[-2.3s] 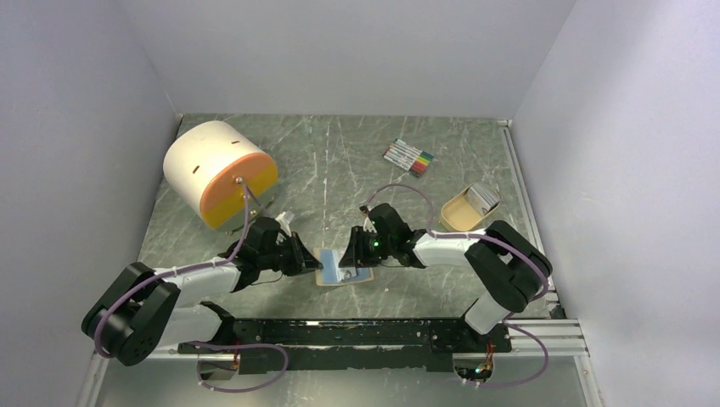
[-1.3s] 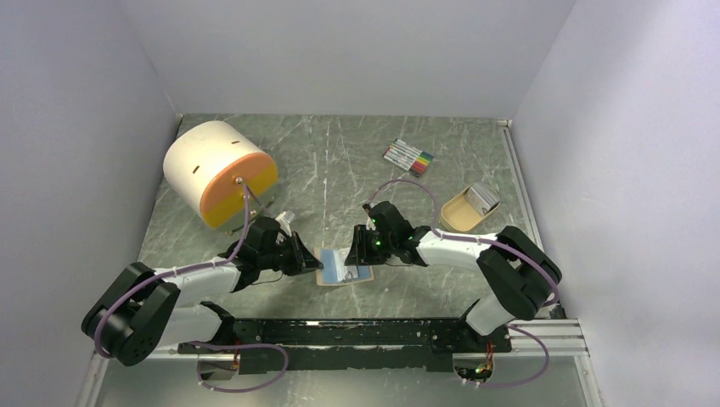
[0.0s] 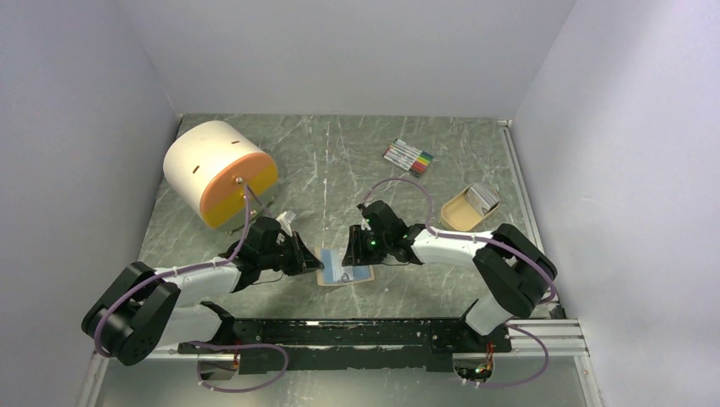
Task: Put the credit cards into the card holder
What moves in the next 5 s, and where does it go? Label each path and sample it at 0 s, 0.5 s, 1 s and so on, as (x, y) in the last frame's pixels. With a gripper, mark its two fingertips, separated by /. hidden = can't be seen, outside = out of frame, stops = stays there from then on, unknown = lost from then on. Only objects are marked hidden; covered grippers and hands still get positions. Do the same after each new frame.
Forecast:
silver credit card: (349, 266) (344, 266) (339, 267) (335, 267) (332, 268) (328, 268) (327, 268) (329, 268) (329, 268) (326, 269) (323, 268)
robot's right gripper: (343, 264)/(352, 263) (335, 265)/(344, 265) (329, 264)/(338, 263) (332, 265)/(341, 264) (340, 265)/(346, 264) (351, 260)/(357, 259) (332, 262)/(342, 262) (330, 271)/(336, 271) (333, 267)/(341, 267) (324, 270)/(334, 270) (326, 271)/(335, 271)

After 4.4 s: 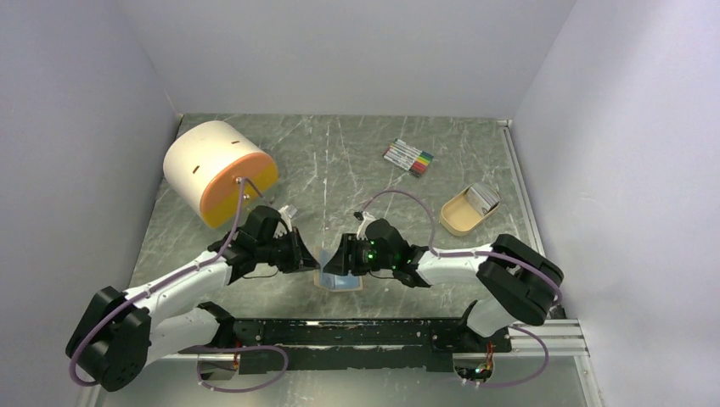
robot's right gripper: (324, 268)/(335, 268) (325, 271)/(334, 271) (331, 272)/(338, 272) (334, 271)/(339, 271) (334, 271)/(339, 271) (333, 271)/(339, 271) (332, 270)/(340, 269) (339, 261)/(350, 260) (350, 235)/(363, 233) (404, 183)/(419, 181) (453, 186)/(468, 181)

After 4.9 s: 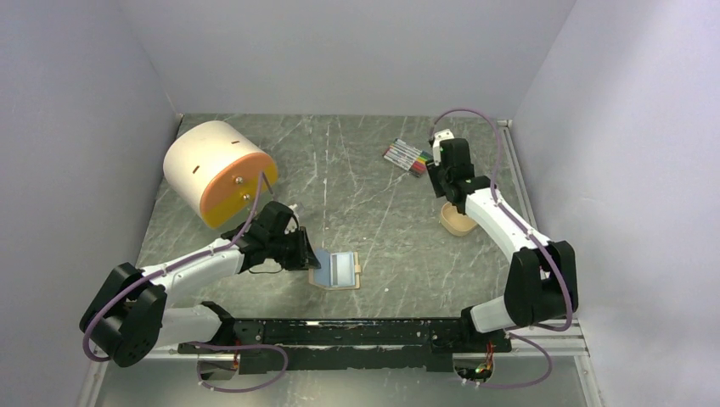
silver credit card: hidden hidden hidden hidden hidden hidden hidden hidden hidden (401, 181) (367, 229)
robot's right gripper: (442, 185)/(457, 180) (469, 198)/(484, 190) (476, 197)/(491, 189) (476, 202)/(489, 193) (479, 200)/(489, 194) (482, 198)/(487, 194) (483, 193)/(487, 191) (479, 196)/(479, 196) (458, 170)/(458, 170) (419, 166)/(420, 166) (369, 225)/(369, 225)

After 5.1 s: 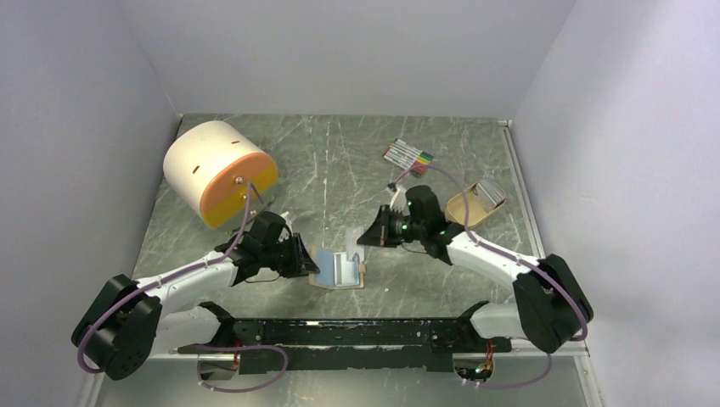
silver credit card: (356, 244) (343, 257) (341, 264) (346, 262) (352, 261) (353, 261) (351, 262) (349, 265) stops
robot's right gripper: (358, 241)/(359, 241) (346, 255)/(346, 255) (344, 260)/(344, 260) (342, 264)/(342, 264) (354, 252)/(354, 252) (357, 258)/(357, 258) (355, 259)/(355, 259) (352, 261)/(353, 261) stops

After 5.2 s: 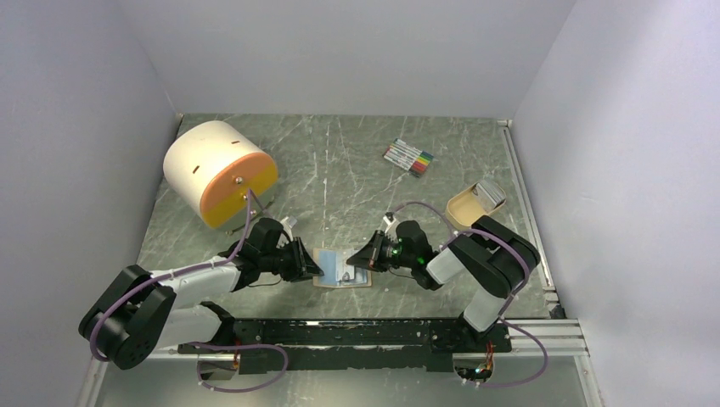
robot's right gripper: (348, 261)/(348, 261) (348, 264)/(348, 264) (344, 267)/(345, 268) (341, 267)/(343, 268) (340, 269)/(340, 269) (338, 270)/(338, 271) (336, 270)/(338, 272) (339, 267)/(343, 269) (341, 265)/(347, 266) (346, 267)/(350, 267) (344, 270)/(346, 271)

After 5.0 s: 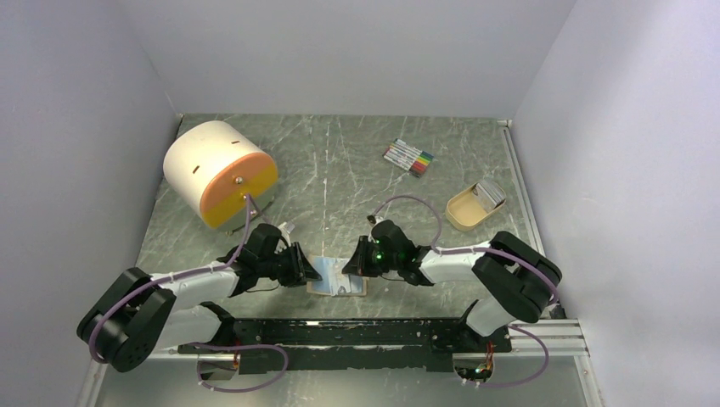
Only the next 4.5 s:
robot's right gripper: (344, 271)/(346, 271) (347, 271)/(347, 271) (346, 267)/(346, 267) (341, 268)/(341, 268) (341, 273)/(341, 273) (335, 270)/(338, 271) (335, 272)/(341, 274) (342, 273)/(350, 274) (344, 274)/(353, 275) (350, 276)/(360, 277)

